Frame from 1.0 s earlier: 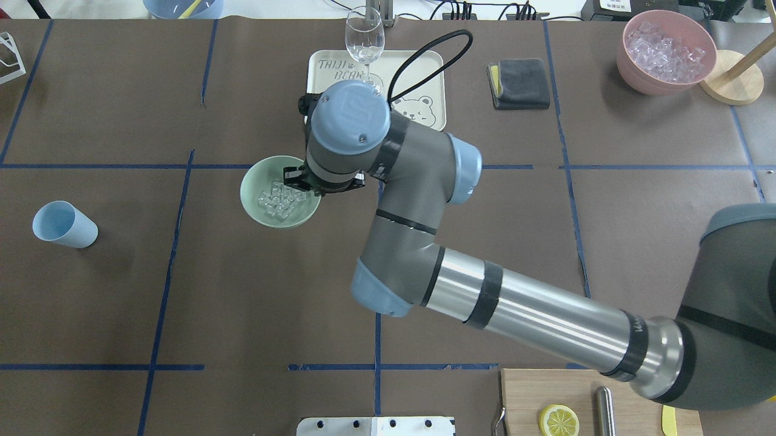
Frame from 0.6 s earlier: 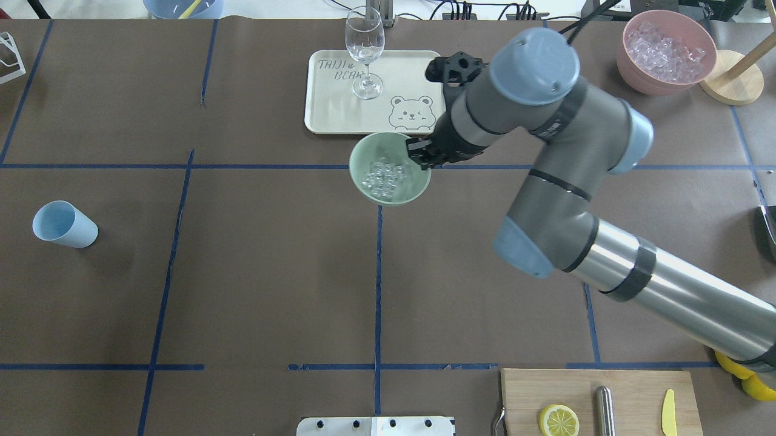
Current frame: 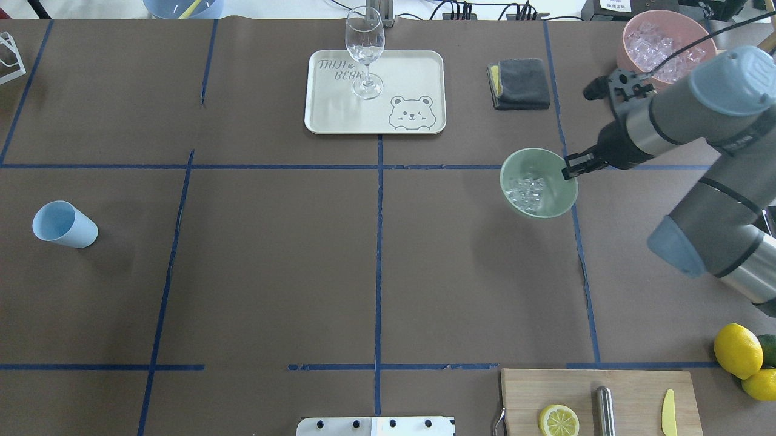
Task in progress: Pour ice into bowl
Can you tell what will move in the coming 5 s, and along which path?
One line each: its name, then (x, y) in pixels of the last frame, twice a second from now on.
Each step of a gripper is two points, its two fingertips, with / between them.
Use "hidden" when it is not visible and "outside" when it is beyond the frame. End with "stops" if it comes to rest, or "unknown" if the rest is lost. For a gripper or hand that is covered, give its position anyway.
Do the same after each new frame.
green bowl with ice: (538, 183) (619, 217) (632, 224) stops
robot's right gripper: (568, 178)/(570, 177) (649, 211)/(650, 211) (653, 215)/(655, 214) (688, 184)/(712, 178) outside outside outside outside stops

